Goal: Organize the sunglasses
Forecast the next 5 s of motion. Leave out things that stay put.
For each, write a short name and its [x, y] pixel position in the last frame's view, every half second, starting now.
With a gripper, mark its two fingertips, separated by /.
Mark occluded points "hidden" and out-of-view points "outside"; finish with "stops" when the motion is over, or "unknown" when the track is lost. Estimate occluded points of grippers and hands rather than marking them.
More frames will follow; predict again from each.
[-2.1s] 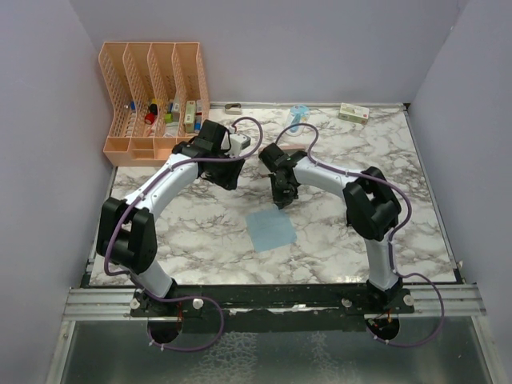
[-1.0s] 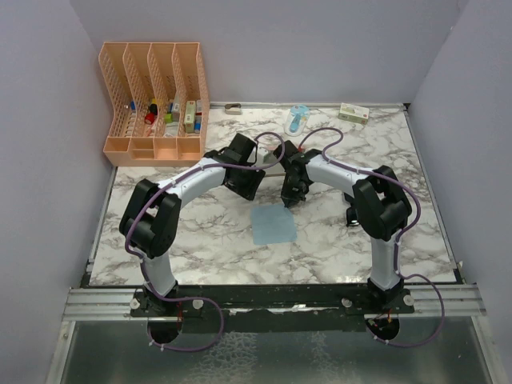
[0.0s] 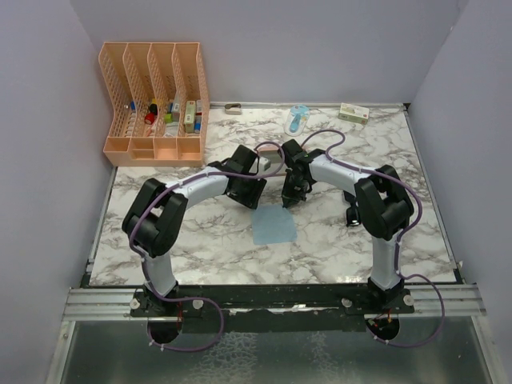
light blue cleaning cloth: [274, 225] [274, 225] [274, 225] [274, 225] [274, 225] [274, 225] [273, 225] [269, 222] [265, 214] [265, 209] [265, 207]
robot's left gripper: [246, 203]/[257, 208] [246, 204]/[256, 209] [248, 204]/[254, 207] [245, 209]/[254, 214] [248, 209]/[257, 214] [254, 209]/[256, 210] [256, 209]/[256, 210] [253, 204]/[253, 204] [254, 196]/[254, 197] [252, 185]/[252, 185] [250, 185]/[251, 185]
robot's right gripper: [285, 206]/[286, 206] [284, 206]/[285, 207] [284, 207]/[285, 207] [284, 207]/[285, 207] [284, 207]/[285, 207] [284, 207]/[285, 207] [283, 207]/[284, 208] [284, 206]/[285, 206] [283, 197]/[284, 197] [284, 192]/[285, 192] [284, 189]/[285, 189]

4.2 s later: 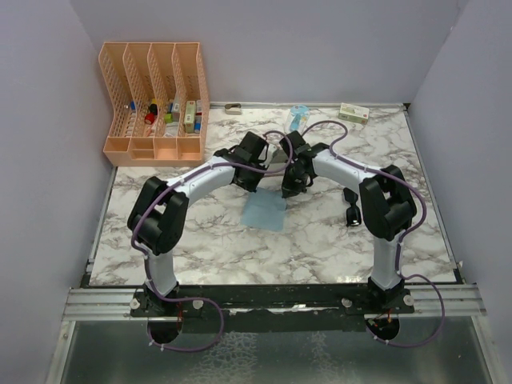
robot's left gripper: [254, 189]/[254, 190] [250, 184]/[251, 184] [250, 188]/[251, 189] [251, 188]/[252, 189] [249, 193]/[250, 193] [250, 200]/[250, 200] [249, 200]/[249, 201] [250, 206]/[250, 206] [248, 209]/[249, 210] stops
robot's right gripper: [284, 196]/[285, 196] [284, 188]/[285, 189] [284, 192]/[285, 192] [284, 197]/[285, 197] [282, 201]/[283, 201] [280, 204]/[281, 204] [282, 207]/[283, 208] [279, 208]/[283, 209] [279, 209]/[283, 210] [280, 210]/[281, 210] [276, 202]/[277, 202]

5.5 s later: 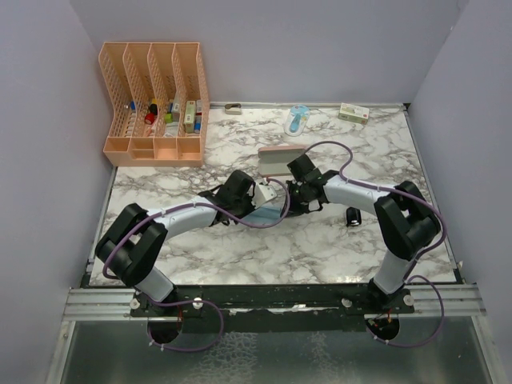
robot's left gripper: [243, 211]/[244, 211] [246, 212]/[246, 212] [246, 212]/[246, 213] [244, 208]/[248, 215] [244, 206]/[248, 213] [244, 205]/[248, 213] [244, 205]/[248, 213] [246, 199]/[251, 207] [246, 199]/[251, 206] [243, 197]/[249, 206] [229, 193]/[241, 205]
robot's right gripper: [281, 215]/[282, 216] [278, 209]/[279, 209] [276, 210]/[277, 210] [275, 214]/[276, 214] [275, 211]/[276, 211] [275, 203]/[276, 203] [276, 208]/[278, 208] [274, 214]/[275, 214] [276, 210]/[277, 210] [278, 206]/[281, 207] [278, 202]/[286, 203]

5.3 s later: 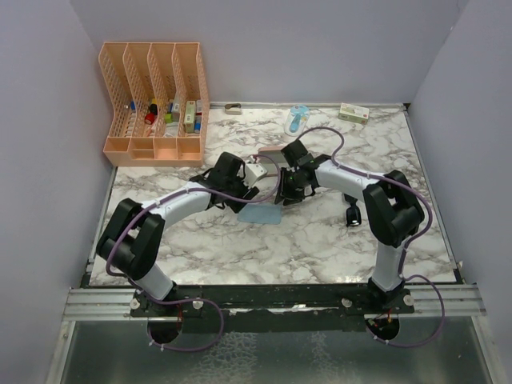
robot's left gripper: [234, 192]/[245, 205] [234, 195]/[244, 208] [233, 196]/[244, 208] [235, 194]/[245, 205] [237, 202]/[244, 212] [236, 191]/[244, 202] [238, 197]/[245, 208] [239, 191]/[246, 202] [239, 199]/[244, 210] [240, 200]/[245, 209] [242, 204]/[244, 207]

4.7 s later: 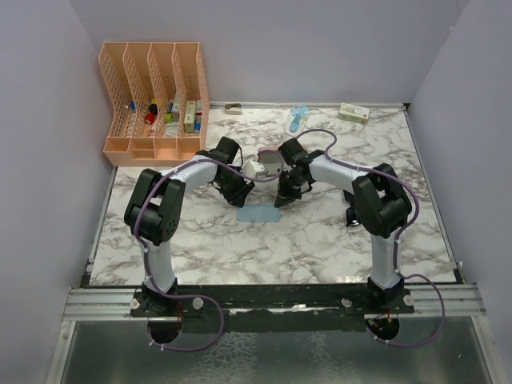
light blue cleaning cloth: [259, 214] [260, 213] [261, 212] [262, 206] [267, 201] [271, 196] [277, 186] [280, 183] [280, 177] [280, 172] [282, 171]
robot's left gripper: [241, 202]/[244, 207] [243, 206]/[243, 207] [244, 206]/[244, 207] [247, 199]/[247, 199] [253, 195]/[253, 195] [255, 190]/[255, 190] [261, 180]/[261, 180] [263, 175]/[263, 176] [263, 171]/[263, 171] [265, 164]/[265, 164] [265, 165]/[265, 165]
robot's right gripper: [276, 206]/[277, 206] [276, 206]/[277, 206] [278, 202]/[279, 203] [280, 199]/[281, 199] [283, 193]/[284, 193] [291, 187]/[292, 188] [295, 178]/[296, 178] [298, 175]/[299, 175] [298, 166]/[299, 167] stops

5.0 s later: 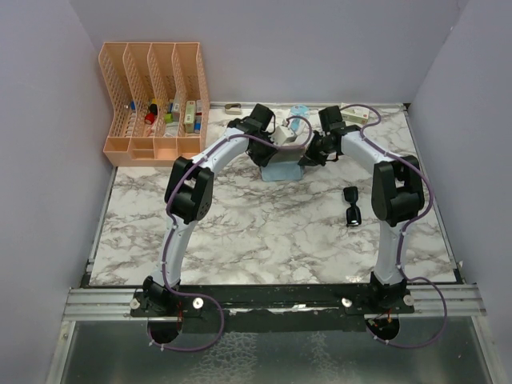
robot's left gripper: [265, 165]/[265, 165] [263, 162]/[264, 162] [265, 161]/[265, 161] [264, 160]/[264, 160] [264, 160]/[264, 161] [263, 160]/[264, 160] [263, 159]/[263, 159] [261, 163]/[262, 164] [259, 159]/[265, 168] [255, 157]/[264, 169] [254, 142]/[264, 156]
robot's right gripper: [300, 164]/[301, 164] [299, 161]/[300, 162] [301, 160]/[302, 160] [300, 159]/[301, 160] [300, 160]/[301, 160] [300, 158]/[301, 159] [300, 158]/[301, 158] [300, 158]/[302, 160] [301, 161]/[303, 163] [305, 160]/[307, 162] [332, 171]/[337, 174]

